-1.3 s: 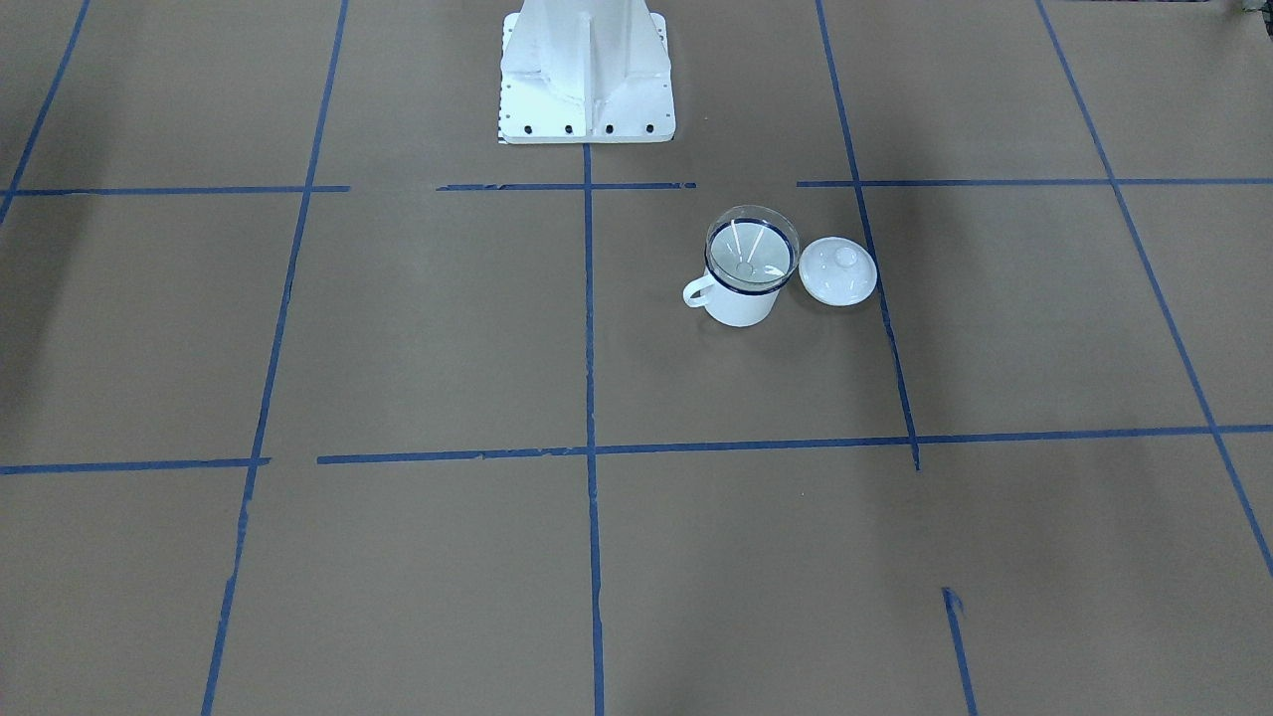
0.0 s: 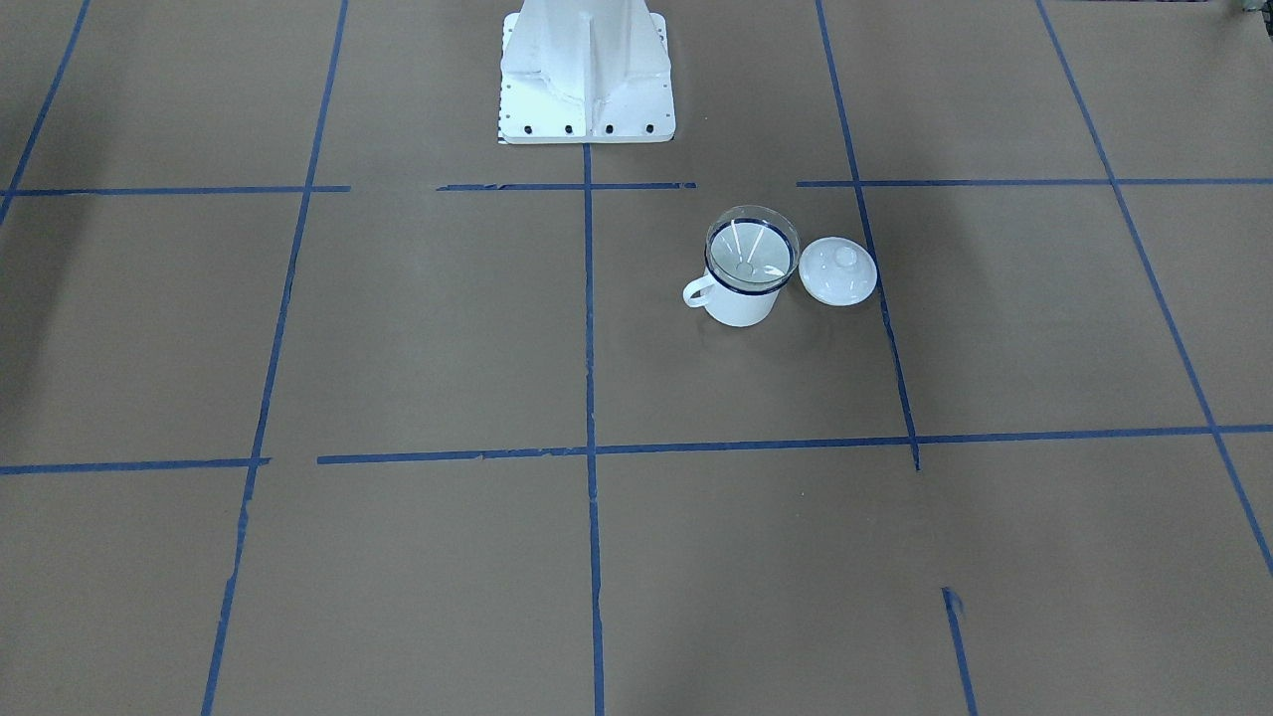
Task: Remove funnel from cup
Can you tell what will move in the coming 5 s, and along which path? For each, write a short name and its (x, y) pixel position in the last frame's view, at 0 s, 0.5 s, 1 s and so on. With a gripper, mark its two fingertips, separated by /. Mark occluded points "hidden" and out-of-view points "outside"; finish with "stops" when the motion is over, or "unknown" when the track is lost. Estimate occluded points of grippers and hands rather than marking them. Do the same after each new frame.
clear plastic funnel: (752, 251) (752, 251) (752, 251) (752, 251) (752, 251) (752, 251) (753, 253) (756, 261) (769, 236) (782, 255) (788, 368)
robot's left gripper: outside outside (1169, 337)/(1091, 308) (921, 322)/(845, 312) (797, 277)/(722, 279) (757, 267)/(690, 271) (745, 266)/(689, 269) (721, 265)/(715, 266) (718, 238)/(715, 239) (749, 210)/(745, 210) (758, 346)/(756, 347)

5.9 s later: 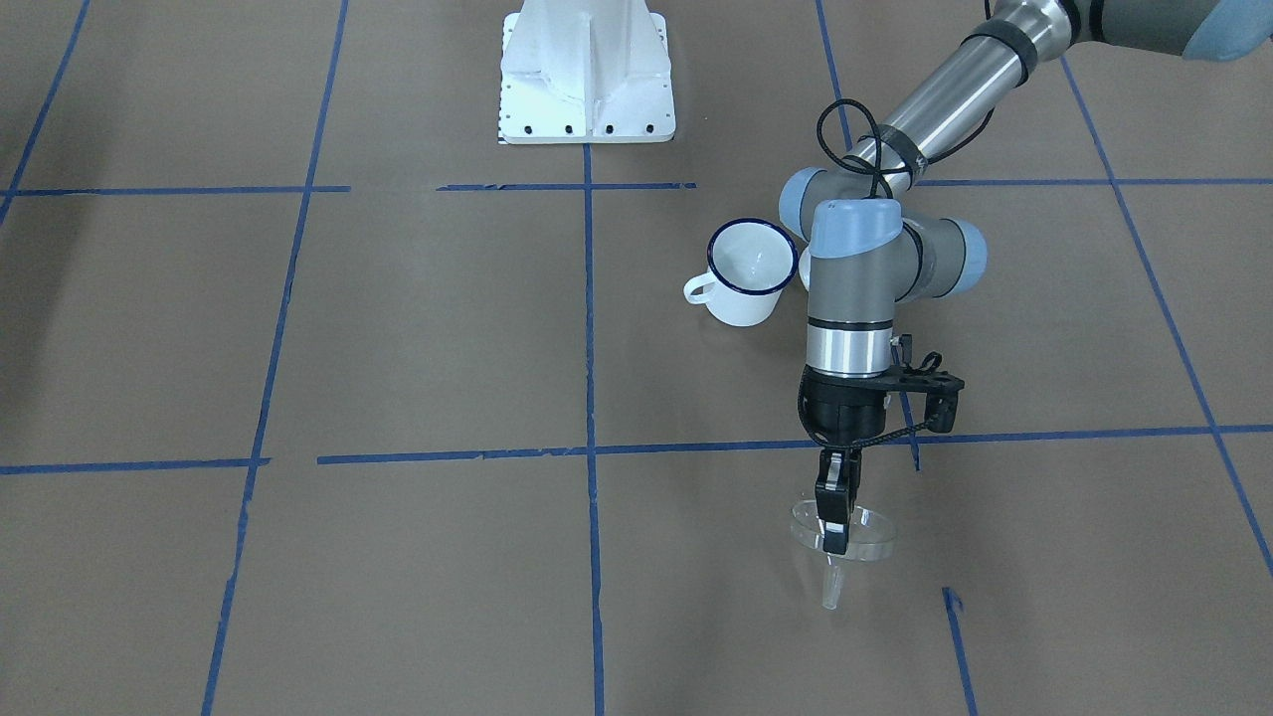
robot's left gripper: (836, 550)/(836, 552) (834, 555)/(831, 562) (841, 523)/(819, 549) (887, 395)/(835, 402) (971, 273)/(904, 279) (936, 238)/(864, 236) (890, 257)/(825, 251) (878, 264)/(821, 259) (870, 264)/(819, 259) stops

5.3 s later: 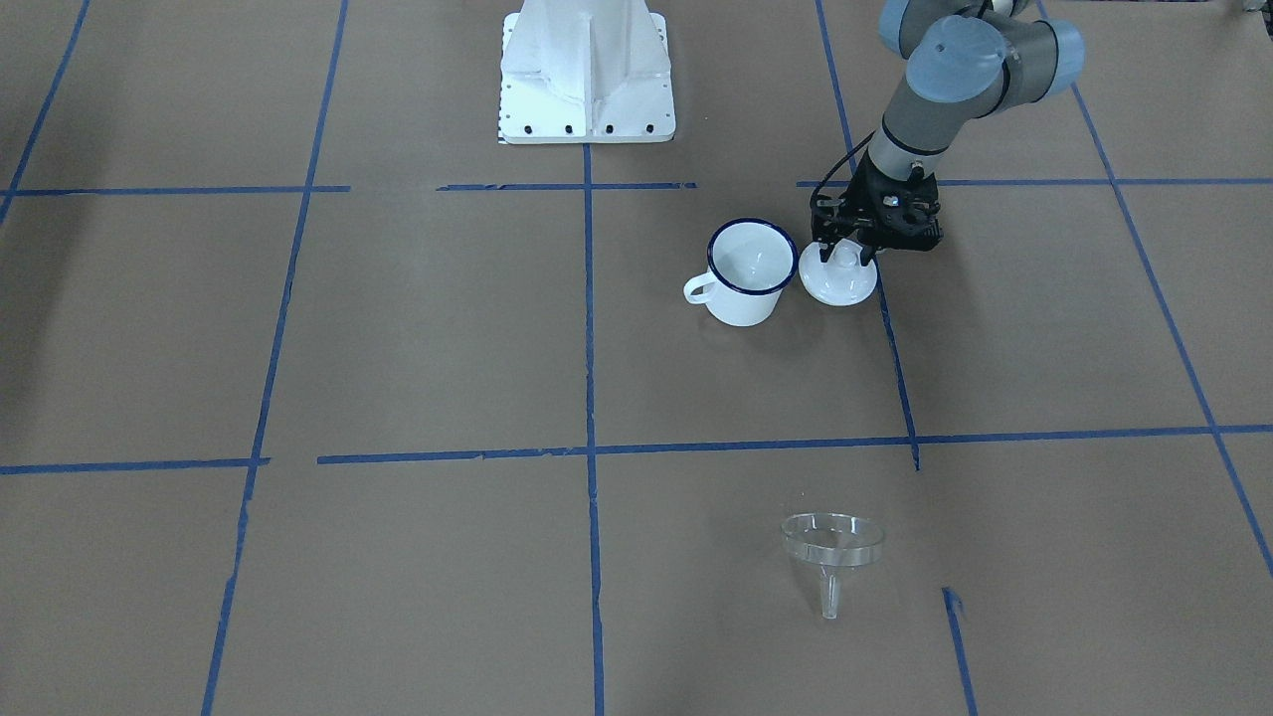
white lid with knob: (837, 271) (836, 269) (835, 262) (832, 237) (814, 238) (783, 256) (764, 261) (755, 254) stops
robot's left gripper: (862, 264)/(825, 260) (857, 263)/(831, 261) (862, 250)/(838, 247) (885, 210)/(858, 208) (819, 229)/(791, 228) (797, 251)/(769, 251) (782, 246)/(755, 247) (777, 242)/(750, 242) stops

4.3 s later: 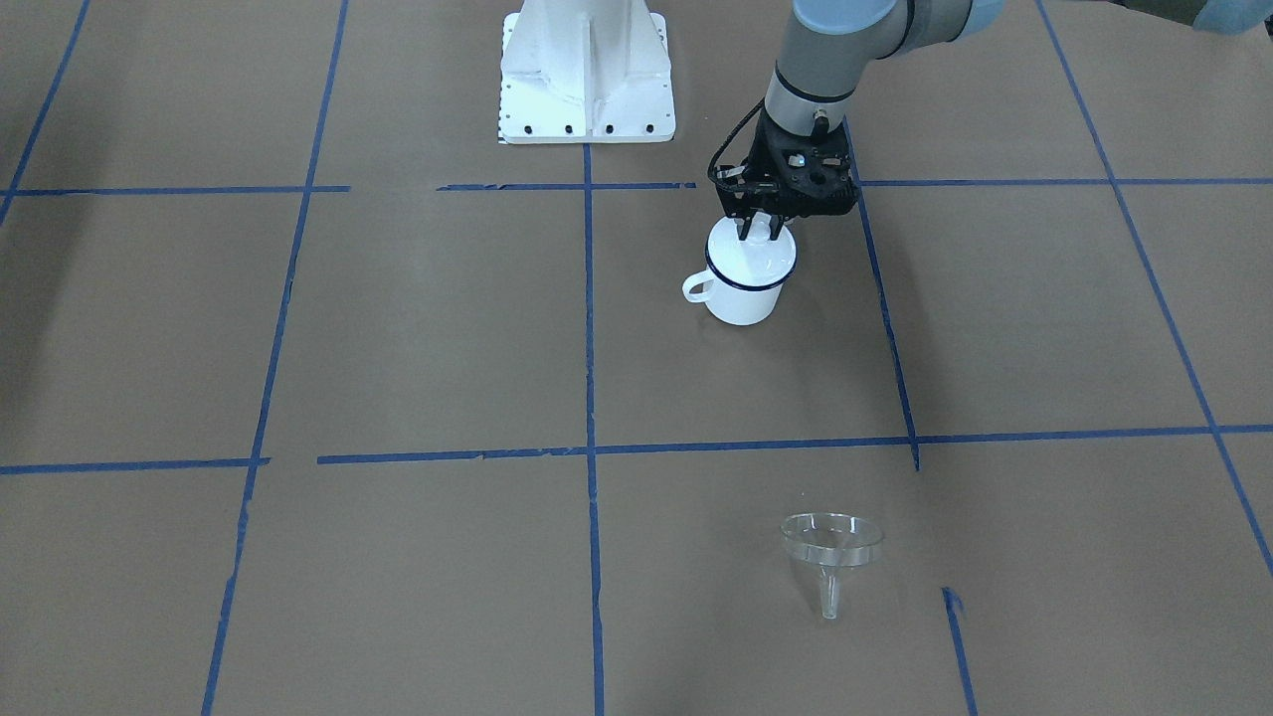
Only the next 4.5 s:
robot's left gripper: (771, 238)/(745, 238) (771, 240)/(745, 240) (781, 241)/(739, 241) (819, 236)/(744, 232) (996, 273)/(911, 255) outside/(1195, 264) outside outside stops

